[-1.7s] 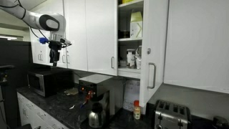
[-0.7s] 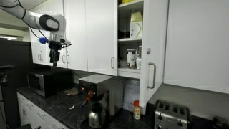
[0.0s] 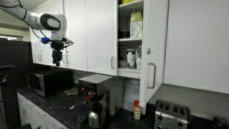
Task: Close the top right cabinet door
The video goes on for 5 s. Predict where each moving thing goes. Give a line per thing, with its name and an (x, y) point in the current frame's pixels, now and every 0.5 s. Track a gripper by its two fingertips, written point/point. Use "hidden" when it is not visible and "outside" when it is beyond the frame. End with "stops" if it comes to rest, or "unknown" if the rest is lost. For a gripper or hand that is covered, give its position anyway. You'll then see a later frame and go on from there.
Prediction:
gripper: (59, 66)/(55, 63) (71, 62)/(68, 62) (78, 57)/(75, 57) (82, 53)/(80, 53) (83, 53)/(81, 52) (83, 53)/(81, 52) (87, 50)/(86, 49) (91, 40)/(92, 43) (102, 32)/(100, 37) (114, 35)/(110, 39) (122, 36)/(117, 40)

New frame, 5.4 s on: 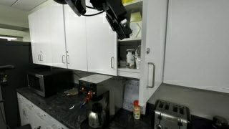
white cabinet door: (154, 48) (154, 48) (154, 48) (154, 48) (154, 48) (153, 48) (150, 47) (145, 46) (142, 45) (140, 45) (138, 44)
gripper: (129, 34)/(123, 39) (140, 34)/(132, 39) (150, 33)/(140, 38) (157, 30)/(146, 33) (160, 30)/(149, 32) (159, 33)/(148, 33) (152, 34)/(141, 34) (142, 35)/(132, 35) (136, 36)/(126, 36) (131, 37)/(121, 37) (124, 39)/(115, 39)

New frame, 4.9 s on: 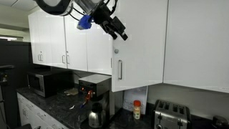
gripper: (126, 39)/(116, 38) (122, 40)/(113, 40) (118, 43)/(109, 42) (114, 47)/(105, 47) (114, 46)/(106, 46) (112, 46)/(102, 46) (112, 47)/(103, 47) (117, 49)/(108, 50) (118, 51)/(109, 52) (110, 53)/(101, 53) (106, 53)/(96, 53)

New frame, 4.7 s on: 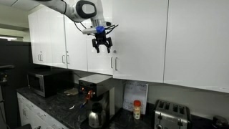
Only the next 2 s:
gripper: (109, 53)/(99, 53) (105, 53)/(95, 53) (97, 56)/(89, 55) (92, 61)/(84, 60) (92, 61)/(84, 60)

